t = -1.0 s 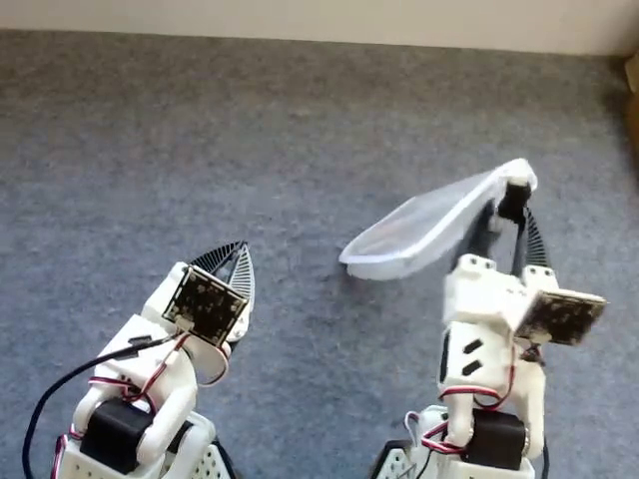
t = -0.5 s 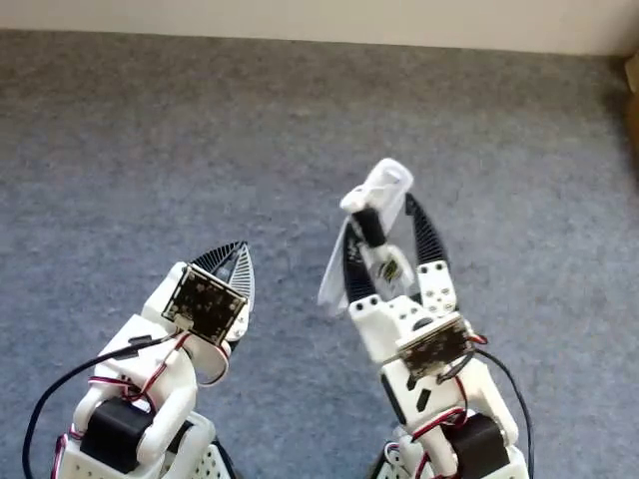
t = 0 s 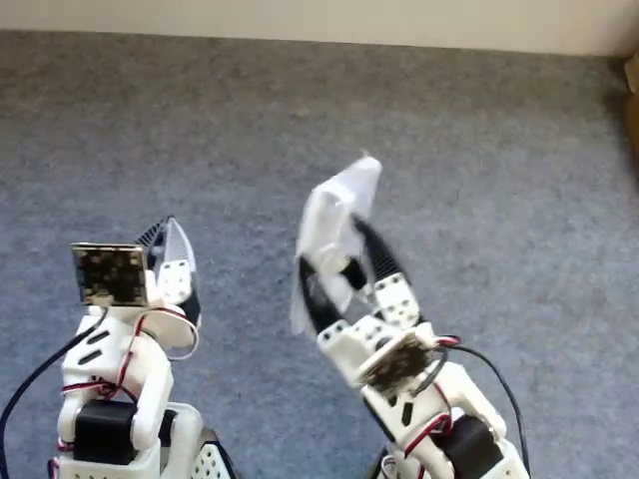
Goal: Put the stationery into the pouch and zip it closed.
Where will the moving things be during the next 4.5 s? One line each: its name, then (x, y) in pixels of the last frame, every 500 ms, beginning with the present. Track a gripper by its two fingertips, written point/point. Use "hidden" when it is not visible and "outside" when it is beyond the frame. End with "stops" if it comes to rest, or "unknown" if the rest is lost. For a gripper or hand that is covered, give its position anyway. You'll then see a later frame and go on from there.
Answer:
left gripper: (169, 217)/(173, 217) (151, 214)/(155, 214) (140, 211)/(144, 211) (139, 211)/(143, 211) (147, 231)/(151, 231) (159, 265)/(163, 265) (167, 275)/(171, 275) (174, 288)/(178, 288) (175, 310)/(179, 310) (176, 314)/(180, 314)
right gripper: (301, 256)/(352, 214) (299, 285)/(339, 242) (309, 297)/(330, 271) (333, 307)/(356, 282) (357, 319)/(389, 284) (379, 315)/(396, 297) (390, 315)/(398, 308) (390, 326)/(396, 322) (391, 338)/(397, 334) (391, 340)/(397, 336)

